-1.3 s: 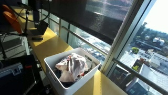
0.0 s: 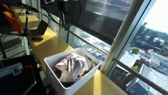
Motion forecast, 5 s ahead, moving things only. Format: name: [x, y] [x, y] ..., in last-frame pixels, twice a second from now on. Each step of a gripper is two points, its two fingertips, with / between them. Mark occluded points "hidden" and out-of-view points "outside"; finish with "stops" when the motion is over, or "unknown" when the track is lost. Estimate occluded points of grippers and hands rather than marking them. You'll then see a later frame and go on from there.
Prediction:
pale pink cloth: [71, 67] [71, 69] [70, 70] [70, 70] [71, 64] [71, 58] [72, 45] [72, 32] [66, 40] [59, 49] [59, 49]
white cloth: [83, 65] [83, 65] [83, 65] [83, 65] [82, 64] [81, 64] [80, 63] stops
gripper: [67, 30]/[64, 27] [72, 44]/[71, 39] [72, 58]/[71, 52] [72, 72]/[71, 66] [65, 67]/[65, 64] [68, 54]/[68, 54] [77, 29]/[77, 29] [64, 13]/[64, 13] [57, 22]/[56, 22] [60, 27]/[58, 27] [76, 35]/[71, 33]

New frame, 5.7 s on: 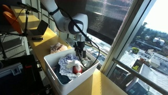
blue checked cloth: [68, 66] [67, 68] [64, 69] [64, 67] [70, 58] [71, 41] [61, 22] [50, 16] [59, 25] [58, 36] [55, 42]
white cloth: [80, 63] [79, 66] [78, 66] [77, 63] [79, 50] [78, 30] [69, 14] [59, 11] [65, 17] [64, 26] [61, 33]
red plush radish: [78, 70] [76, 73] [74, 73] [75, 72] [76, 73] [79, 74] stops
gripper: [82, 61]/[77, 56] [77, 72]/[73, 67] [73, 73]/[71, 69] [73, 64]/[73, 63] [77, 44]/[76, 43] [74, 16]/[73, 15] outside outside [61, 2]/[60, 2] [65, 19]/[64, 19] [59, 28]/[59, 27]

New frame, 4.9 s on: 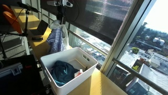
blue checked cloth: [56, 42] [49, 47] [49, 50] stops
white cloth: [62, 32] [56, 41] [58, 51] stops
dark teal cloth: [63, 73] [63, 73] [63, 73] [63, 73] [63, 73] [64, 73] [64, 74] [65, 70] [69, 58] [71, 34] [61, 25]
gripper: [60, 27]/[60, 27] [55, 31]/[53, 30] [66, 31]/[62, 29] [75, 46]/[71, 43] [71, 66]/[68, 60] [69, 75]/[67, 68] [70, 77]/[68, 72] [70, 70]/[69, 69] [75, 52]/[75, 52] [77, 26]/[77, 26] [62, 18]/[62, 18]

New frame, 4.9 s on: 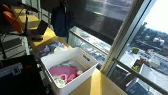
dark teal cloth: [62, 22] [56, 34] [56, 42] [56, 48] stops
bright pink cloth: [64, 73] [64, 73] [64, 73] [64, 73] [64, 73] [64, 73] [64, 74] [65, 74] [67, 72] [71, 62] [63, 42]
small cream cloth: [59, 81] [59, 81] [59, 81] [59, 81] [59, 81] [59, 81] [59, 81] [59, 81] [59, 76] [64, 59] [56, 38]
gripper: [66, 16]/[66, 16] [59, 29]/[59, 29] [60, 33]/[58, 32] [70, 35]/[67, 32] [78, 51]/[75, 47] [73, 68]/[71, 62] [62, 76]/[61, 69] [62, 77]/[61, 72] [63, 71]/[63, 69] [72, 51]/[71, 50] [65, 27]/[64, 27]

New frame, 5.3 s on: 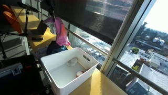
white plastic basket: [69, 71] [69, 71] [69, 71] [69, 71] [69, 71] [69, 71] [69, 71] [69, 72] [71, 73] [72, 73] [72, 73]
bright pink cloth: [59, 31] [54, 36] [56, 42] [53, 44] [49, 45] stops
small cream cloth: [52, 27] [49, 35] [51, 45] [48, 49] [45, 53] [45, 54] stops
red plush radish: [80, 74] [80, 74] [80, 74] [80, 74] [80, 74] [80, 74] [80, 74] [81, 73] [82, 71] [82, 68] [79, 46]
light grey sock: [72, 62] [72, 64] [72, 64] [72, 64] [72, 64] [72, 64] [72, 64] [73, 64] [74, 64] stops
gripper: [56, 21]/[55, 21] [53, 29]/[52, 29] [56, 40]/[55, 39] [56, 39]/[54, 37] [76, 35]/[72, 33] [85, 51]/[81, 47] [82, 66]/[79, 61] [83, 81]/[80, 74] [81, 83]/[80, 78] [79, 69]/[79, 67] [77, 46]/[76, 45]

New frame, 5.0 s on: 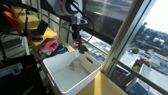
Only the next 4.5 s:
red plush radish: [79, 46] [66, 29] [60, 40] [54, 53] hidden hidden hidden hidden hidden hidden
gripper: [77, 46]/[76, 45] [64, 28]/[63, 27] [58, 34]/[57, 33] [56, 35]/[52, 34] [66, 36]/[61, 34] [78, 43]/[73, 40] [80, 56]/[75, 52] [79, 65]/[74, 59] [74, 72]/[71, 65] [74, 76]/[71, 68]

